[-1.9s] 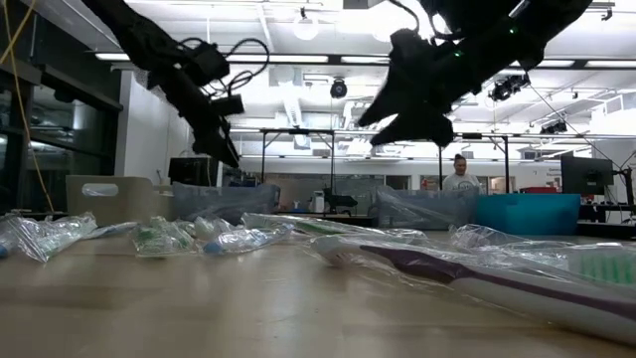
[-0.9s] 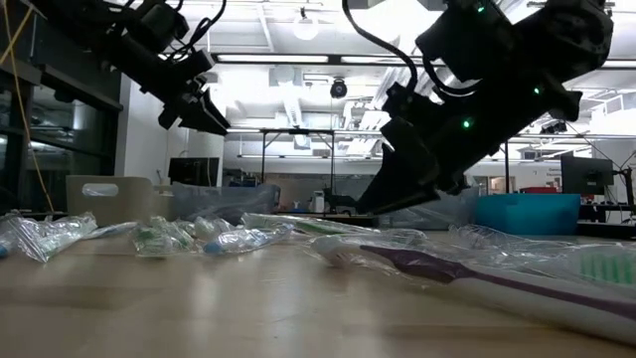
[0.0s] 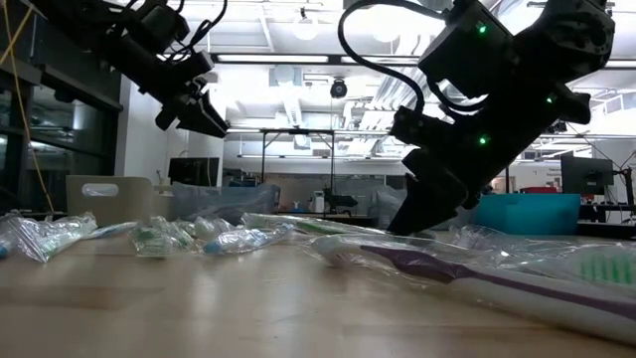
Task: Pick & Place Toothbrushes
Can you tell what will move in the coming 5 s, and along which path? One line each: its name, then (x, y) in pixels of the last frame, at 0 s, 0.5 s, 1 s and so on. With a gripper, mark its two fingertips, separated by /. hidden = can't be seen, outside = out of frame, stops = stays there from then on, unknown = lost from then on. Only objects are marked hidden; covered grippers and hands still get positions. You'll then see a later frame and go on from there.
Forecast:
wrapped dark and white toothbrush: (360, 232) (358, 217) (338, 179) (326, 159) (315, 138) (302, 131) (288, 144) (273, 157) (260, 167) (248, 172) (236, 176)
robot's left gripper: (225, 129)/(222, 136) (225, 130)/(223, 136) (248, 125)/(240, 137) (267, 122)/(257, 138) (281, 123)/(270, 141) (283, 123)/(277, 135) (278, 131)/(277, 133) (259, 144)/(258, 145) (226, 161)/(225, 162) (198, 179)/(198, 180) (202, 185)/(202, 185)
robot's right gripper: (390, 240)/(392, 240) (382, 222)/(383, 222) (356, 176)/(356, 176) (338, 152)/(339, 153) (327, 127)/(328, 128) (325, 120)/(325, 121) (324, 118)/(325, 122) (335, 93)/(340, 109) (344, 100)/(349, 114) (345, 105)/(351, 118) (345, 106)/(351, 118)

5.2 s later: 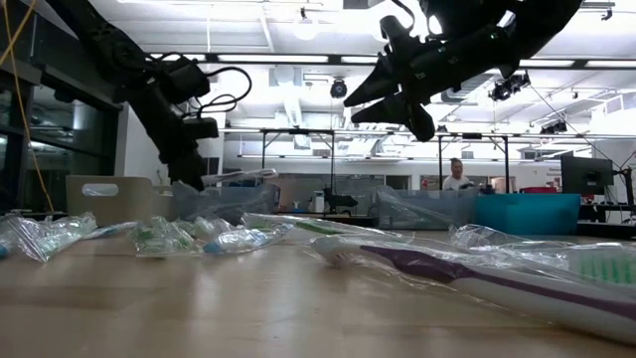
wrapped dark and white toothbrush: (232, 178) (226, 194) (225, 196) (229, 192) (229, 203) stops
robot's left gripper: (199, 187)/(199, 188) (197, 188)/(198, 190) (198, 187)/(199, 190) (207, 179)/(208, 182) (203, 176)/(204, 185) (216, 171)/(216, 174) (225, 171)/(225, 171) (228, 161)/(228, 161) (224, 153)/(224, 153) stops
robot's right gripper: (345, 105)/(351, 118) (345, 105)/(351, 118) (345, 104)/(351, 118) (345, 104)/(351, 118) (346, 107)/(352, 120) (347, 108)/(353, 121) (363, 111)/(364, 122) (371, 148)/(370, 155) (364, 194)/(363, 195) (362, 192)/(363, 192) (355, 226)/(358, 219)

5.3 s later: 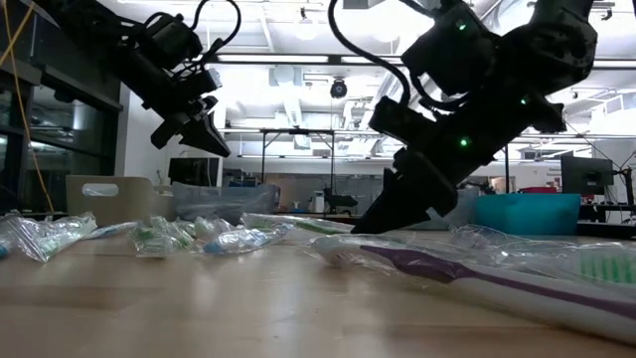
wrapped green and white toothbrush: (324, 229) (326, 229) (340, 199) (408, 145) (432, 154) (428, 165) (430, 183) (426, 202) stops
robot's left gripper: (227, 154)/(227, 154) (225, 156)/(225, 156) (229, 152)/(229, 152) (238, 142)/(238, 142) (240, 140)/(240, 140) (239, 141)/(239, 141) (238, 143)/(238, 143) stops
robot's right gripper: (356, 234)/(361, 227) (366, 245)/(368, 241) (369, 207)/(369, 207) (433, 145)/(434, 145) (459, 156)/(459, 156) (452, 164)/(452, 164) (447, 183)/(447, 182) (447, 181)/(448, 176) (434, 171)/(441, 168) (430, 170)/(436, 172) (438, 152)/(438, 152)

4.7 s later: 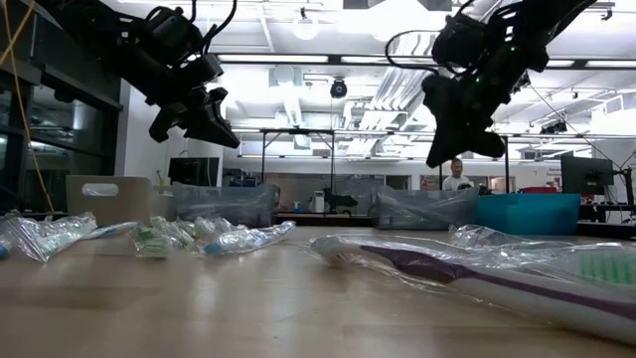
wrapped purple and white toothbrush: (549, 249) (549, 249) (549, 249) (549, 249) (549, 249) (549, 249) (549, 249) (545, 249) (553, 252) (540, 215) (455, 176)
robot's left gripper: (236, 145)/(236, 145) (236, 146)/(236, 146) (235, 146)/(235, 146) (236, 142)/(236, 142) (237, 129)/(237, 129) (231, 118)/(231, 118) (231, 118)/(231, 118) (231, 118)/(231, 118) (232, 118)/(232, 118) (233, 119)/(233, 119) (239, 126)/(239, 126)
robot's right gripper: (428, 166)/(429, 166) (455, 145)/(456, 146) (487, 102)/(501, 130) (452, 66)/(471, 105) (457, 99)/(485, 120) (440, 99)/(476, 122) (491, 155)/(523, 167) (477, 238)/(508, 246) (481, 260)/(505, 265) (484, 226)/(485, 226) (402, 139)/(402, 138)

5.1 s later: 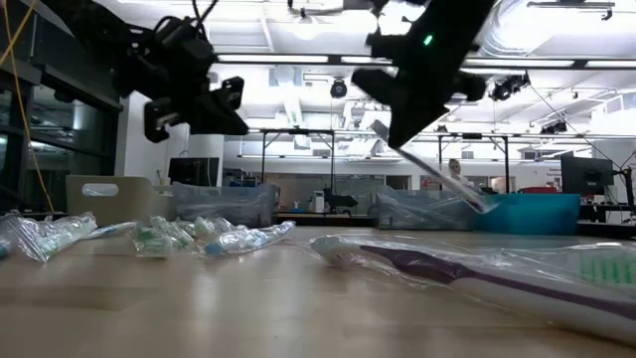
wrapped purple and white toothbrush: (434, 168) (356, 163) (334, 133) (312, 102) (294, 76) (290, 68) (291, 66) (288, 72) (265, 109) (243, 144) (228, 168)
robot's left gripper: (245, 132)/(245, 132) (264, 126)/(264, 126) (272, 125)/(270, 127) (284, 107)/(283, 105) (287, 98)/(288, 96) (287, 97)/(288, 95) (289, 88)/(290, 86) (289, 89)/(289, 88) (256, 134)/(257, 135) (228, 153)/(229, 155) (220, 171)/(220, 173)
robot's right gripper: (397, 144)/(397, 144) (333, 135)/(333, 135) (304, 97)/(304, 97) (292, 53)/(292, 53) (291, 41)/(291, 41) (290, 31)/(290, 31) (290, 29)/(290, 29) (290, 29)/(290, 32) (310, 49)/(312, 64) (316, 59)/(317, 74) (316, 60)/(318, 75)

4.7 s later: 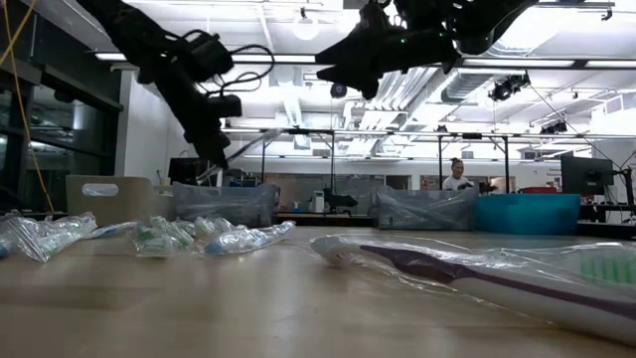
wrapped purple and white toothbrush: (238, 153) (222, 177) (223, 187) (225, 203) stops
robot's left gripper: (222, 164)/(223, 166) (213, 179)/(214, 180) (203, 185)/(204, 189) (210, 180)/(211, 188) (238, 169)/(237, 176) (253, 155)/(250, 161) (212, 154)/(209, 158) (211, 146)/(204, 150) (193, 153)/(174, 158) (204, 194)/(179, 200) (211, 216)/(185, 222)
robot's right gripper: (316, 59)/(317, 74) (316, 61)/(318, 76) (315, 60)/(316, 76) (321, 81)/(324, 99) (354, 106)/(361, 128) (365, 86)/(375, 113) (395, 126)/(406, 141) (409, 117)/(419, 135) (409, 118)/(416, 133) (407, 118)/(414, 133) (404, 116)/(412, 131)

